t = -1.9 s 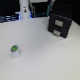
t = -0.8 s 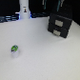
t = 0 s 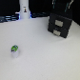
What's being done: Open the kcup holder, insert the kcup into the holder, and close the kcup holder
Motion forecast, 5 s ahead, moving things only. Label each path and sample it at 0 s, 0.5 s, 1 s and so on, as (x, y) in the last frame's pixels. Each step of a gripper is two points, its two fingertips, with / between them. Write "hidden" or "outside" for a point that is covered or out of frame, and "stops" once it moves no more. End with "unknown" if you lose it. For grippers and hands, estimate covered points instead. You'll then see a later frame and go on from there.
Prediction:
black k-cup holder drawer with silver handle: (61, 17) (61, 17) (61, 17) (61, 17) (61, 17) (61, 17) (61, 17) (61, 17) (61, 17) (60, 19) (60, 21)
robot gripper: (54, 8)/(65, 12) (56, 12)/(67, 16) (56, 16)/(67, 20) (56, 18)/(66, 22) (56, 19)/(66, 24) (55, 21)/(64, 25) (54, 23)/(63, 27) (55, 24)/(63, 27) (55, 25)/(62, 27) (54, 27)/(62, 30) (53, 30)/(61, 33)

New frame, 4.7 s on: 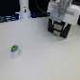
black k-cup holder drawer with silver handle: (60, 20) (60, 22) (59, 25) (58, 27) (58, 30) stops
robot gripper: (53, 28)/(62, 31) (52, 31)/(61, 35) (51, 34)/(61, 39) (50, 38)/(60, 43) (48, 40)/(59, 47) (45, 39)/(57, 49) (41, 37)/(51, 50) (34, 38)/(39, 54) (27, 39)/(30, 56) (21, 39)/(21, 57) (18, 39)/(17, 57)

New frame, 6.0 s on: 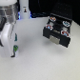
white k-cup with green lid: (15, 51) (15, 51) (15, 51) (15, 51) (16, 49) (16, 46) (20, 37) (29, 23) (39, 14) (45, 12) (50, 13)
robot gripper: (16, 41)/(13, 57) (16, 43)/(14, 58) (17, 44)/(15, 59) (17, 46)/(16, 60) (17, 45)/(16, 56) (17, 44)/(17, 52) (21, 34)/(22, 41) (29, 21)/(32, 27) (38, 13)/(43, 17) (44, 11)/(50, 14) (49, 11)/(55, 14)

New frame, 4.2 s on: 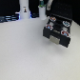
white k-cup with green lid: (42, 12) (47, 13) (52, 13) (57, 13) (56, 17) (57, 18) (58, 19) (59, 19) (60, 19) (59, 21) (58, 22)
robot gripper: (42, 11)/(48, 14) (46, 11)/(52, 14) (50, 11)/(57, 14) (55, 11)/(61, 14) (54, 15)/(60, 18) (54, 17)/(61, 20) (55, 17)/(62, 21) (56, 17)/(63, 20) (58, 17)/(64, 20) (56, 19)/(63, 22) (56, 20)/(62, 24)

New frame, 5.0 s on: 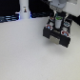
white k-cup with green lid: (58, 22) (58, 25) (58, 27) (58, 27) (58, 27) (58, 27) (58, 27) (58, 27) hidden hidden hidden
black k-cup holder drawer with silver handle: (58, 30) (58, 30) (58, 30) (58, 30) (58, 30) (58, 30) (58, 30) (58, 30) (58, 29) (58, 29) (58, 28)
robot gripper: (56, 20)/(62, 24) (56, 22)/(62, 26) (55, 23)/(63, 26) (54, 22)/(66, 25) (54, 19)/(67, 22) (50, 22)/(64, 24) (47, 26)/(62, 29) (45, 33)/(60, 38) (47, 39)/(61, 44) (48, 40)/(62, 42) (50, 41)/(62, 41)

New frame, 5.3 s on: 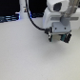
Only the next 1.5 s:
black k-cup holder drawer with silver handle: (58, 27) (60, 23) (60, 19) (61, 17)
robot gripper: (51, 42)/(62, 40) (54, 37)/(64, 36) (57, 32)/(66, 30) (58, 28)/(65, 26)

